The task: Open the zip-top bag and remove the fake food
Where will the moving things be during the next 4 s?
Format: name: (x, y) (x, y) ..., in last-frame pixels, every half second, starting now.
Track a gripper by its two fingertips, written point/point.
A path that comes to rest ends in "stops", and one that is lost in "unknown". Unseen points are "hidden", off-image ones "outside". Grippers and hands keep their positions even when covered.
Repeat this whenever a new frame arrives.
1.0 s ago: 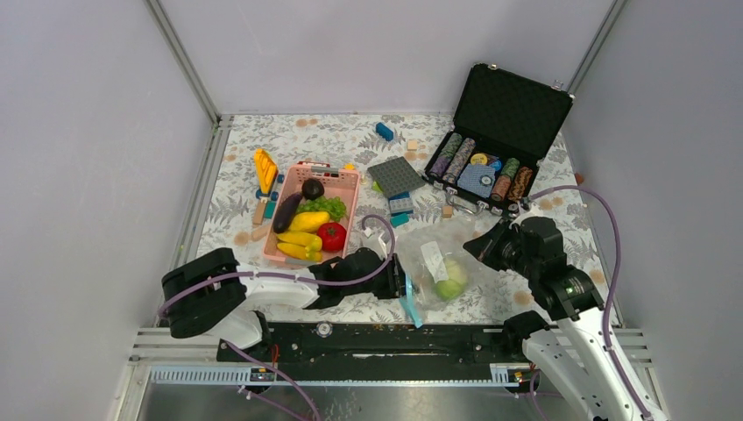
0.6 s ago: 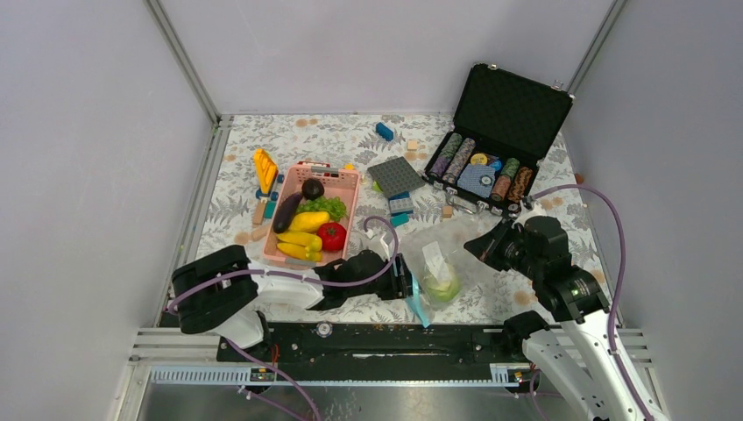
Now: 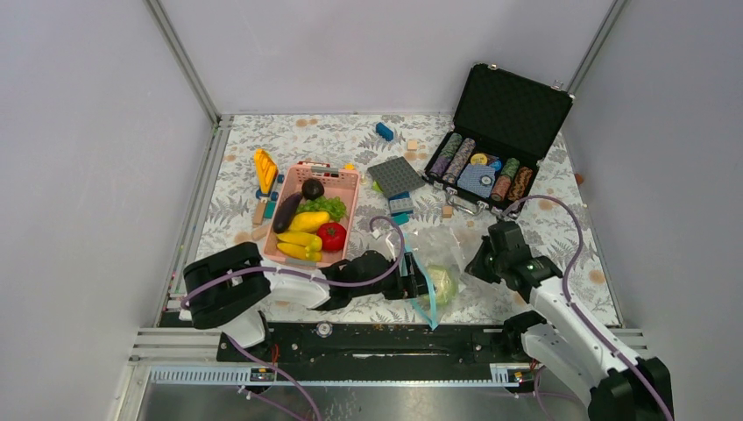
clear zip-top bag with blue seal: (440, 271) (434, 274) (439, 274) (446, 272) (446, 272) (446, 273) (447, 271) (446, 254) (443, 226)
green toy cabbage: (438, 285) (432, 288) (420, 285) (376, 262) (330, 220) (329, 195) (338, 192) (339, 186) (339, 186)
robot's left gripper: (416, 290)/(436, 289) (418, 286)/(443, 283) (417, 287)/(439, 285) (364, 270)/(387, 271) (306, 212)/(332, 205) (315, 190)/(340, 182) (317, 188)/(347, 179) (298, 184)/(330, 177) (281, 213)/(315, 209)
robot's right gripper: (467, 268)/(467, 268) (448, 269)/(448, 269) (446, 270)/(446, 270) (469, 262)/(469, 262) (473, 261)/(473, 261) (472, 263)/(472, 263) (474, 262)/(474, 262) (472, 226)/(472, 226) (486, 199)/(522, 207)

